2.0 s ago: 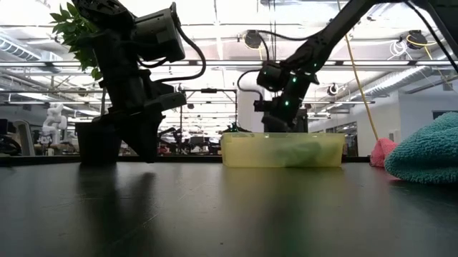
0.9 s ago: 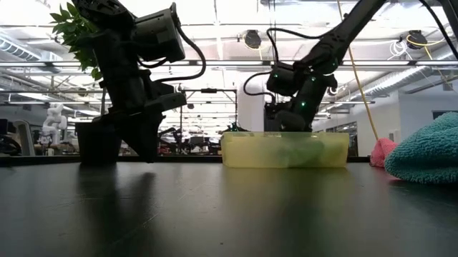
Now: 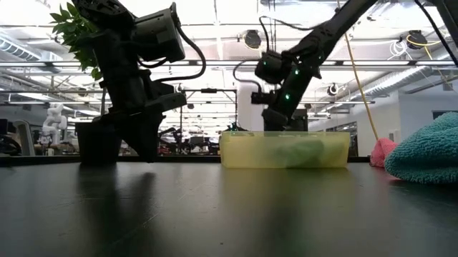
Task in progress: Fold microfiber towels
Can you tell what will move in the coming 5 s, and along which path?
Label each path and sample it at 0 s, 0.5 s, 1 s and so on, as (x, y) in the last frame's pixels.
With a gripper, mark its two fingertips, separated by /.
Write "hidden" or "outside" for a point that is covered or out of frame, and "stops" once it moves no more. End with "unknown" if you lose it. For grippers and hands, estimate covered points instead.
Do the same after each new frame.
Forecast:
teal microfiber towel: (431, 153) (431, 153) (431, 153) (431, 153) (431, 153) (431, 153) (431, 153) (429, 153) (426, 153) (424, 153) (403, 143)
left gripper: (150, 163)/(153, 161) (160, 157)/(163, 155) (201, 138)/(205, 134) (221, 142)/(226, 139) (222, 144)/(226, 140) (220, 116)/(224, 112) (203, 116)/(207, 112) (194, 120)/(199, 116) stops
right gripper: (267, 150)/(271, 151) (267, 146)/(271, 147) (266, 117)/(270, 118) (269, 108)/(273, 110) (284, 114)/(287, 115) (310, 85)/(314, 87) (373, 73)/(377, 73) (413, 87)/(418, 88) (432, 113)/(437, 114) (452, 139)/(457, 141) (439, 101)/(447, 100)

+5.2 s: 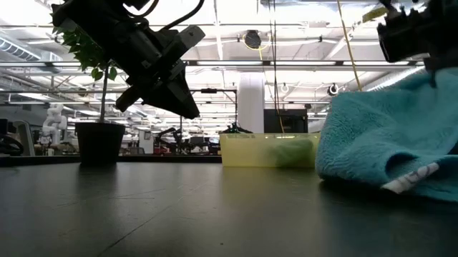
teal microfiber towel: (395, 138) (393, 148) (388, 156) (387, 157) (385, 157) (352, 131) (300, 105) (288, 97) (291, 92) (289, 90) (287, 91)
gray patterned towel: hidden hidden hidden hidden hidden (425, 150) (425, 158) (425, 163) stops
left gripper: (194, 119)/(199, 115) (194, 119)/(199, 115) (193, 119)/(198, 116) (191, 120)/(196, 117) (190, 121)/(195, 117) (192, 120)/(197, 117) (202, 108)/(209, 102) (217, 102)/(228, 92) (229, 115)/(244, 103) (248, 120)/(266, 110) (259, 120)/(272, 113)
right gripper: (434, 86)/(442, 83) (409, 99)/(433, 97) (415, 115)/(440, 106) (419, 133)/(436, 128) (401, 137)/(411, 137) (346, 58)/(351, 59) (301, 3)/(305, 5) (289, 0)/(293, 2) (288, 0)/(292, 2) (285, 0)/(289, 3) (282, 0)/(286, 3)

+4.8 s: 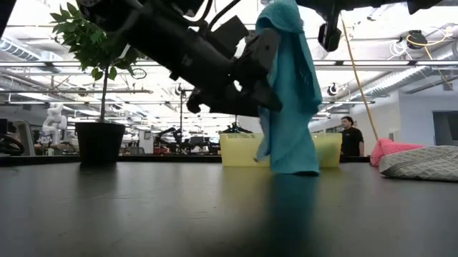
teal microfiber towel: (289, 91) (285, 91) (266, 80) (246, 75) (230, 82) (223, 110) (218, 127) (229, 148) (229, 150) (256, 157) (283, 164)
left gripper: (263, 117)/(281, 109) (253, 124)/(258, 120) (213, 73)/(219, 69) (189, 37)/(193, 33) (167, 31)/(171, 28) (148, 70)/(151, 68) (125, 99)/(130, 96) (68, 83)/(85, 74) (182, 129)/(196, 124) (181, 147)/(195, 144) (180, 166)/(194, 163)
right gripper: (282, 1)/(286, 4) (282, 0)/(286, 2) (283, 0)/(288, 1) (281, 10)/(285, 13) (285, 28)/(289, 32) (297, 60)/(302, 64) (311, 74)/(317, 76) (310, 73)/(316, 76) (308, 76)/(314, 79) (356, 98)/(364, 100) (404, 120)/(414, 121)

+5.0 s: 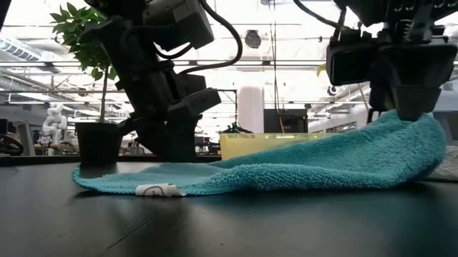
teal microfiber towel: (283, 164) (271, 167) (266, 170) (268, 171) (264, 175) (243, 175) (238, 175) (232, 175) (228, 174) stops
gray patterned towel: (425, 163) (425, 163) (425, 163) (425, 163) (425, 163) (425, 163) (425, 163) (439, 157) (449, 153) stops
left gripper: (180, 166)/(194, 163) (180, 166)/(194, 163) (182, 166)/(195, 164) (184, 168)/(198, 166) (184, 168)/(198, 167) (178, 153)/(193, 152) (178, 149)/(196, 147) (179, 161)/(194, 159) (179, 169)/(192, 168) stops
right gripper: (404, 120)/(414, 121) (365, 100)/(392, 103) (335, 105)/(368, 105) (326, 152)/(341, 148) (311, 163)/(319, 162) (316, 128)/(326, 127) (402, 140)/(413, 139) (438, 155)/(447, 157) (433, 167)/(440, 170) (391, 178)/(398, 178) (384, 168)/(398, 169)

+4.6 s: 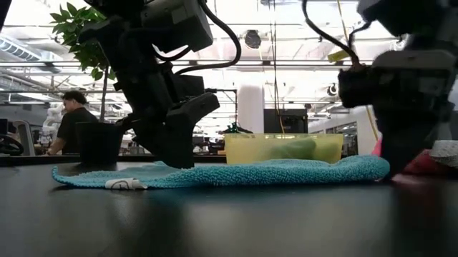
teal microfiber towel: (228, 174) (227, 174) (227, 174) (226, 173) (225, 174) (223, 175) (222, 171) (230, 173) (230, 173) (225, 172) (219, 170)
right gripper: (382, 180)/(390, 179) (385, 164)/(400, 166) (387, 149)/(410, 153) (390, 133)/(419, 139) (389, 168)/(398, 168) (364, 186)/(375, 185) (302, 136)/(308, 139) (317, 132)/(323, 133) (345, 169)/(354, 169) (313, 159)/(321, 160) (281, 139)/(287, 141)

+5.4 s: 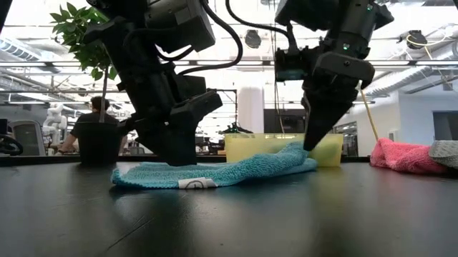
teal microfiber towel: (219, 170) (219, 170) (219, 170) (218, 169) (218, 168) (218, 168) (220, 168) (222, 167) (263, 154) (262, 166) (262, 166)
right gripper: (303, 149)/(310, 151) (315, 150)/(321, 151) (304, 148)/(310, 150) (295, 141)/(300, 143) (286, 136)/(291, 138) (285, 132)/(291, 134) (298, 122)/(306, 124) (310, 111)/(320, 113) (352, 99)/(363, 98) (357, 133)/(367, 133) (358, 138)/(373, 140)

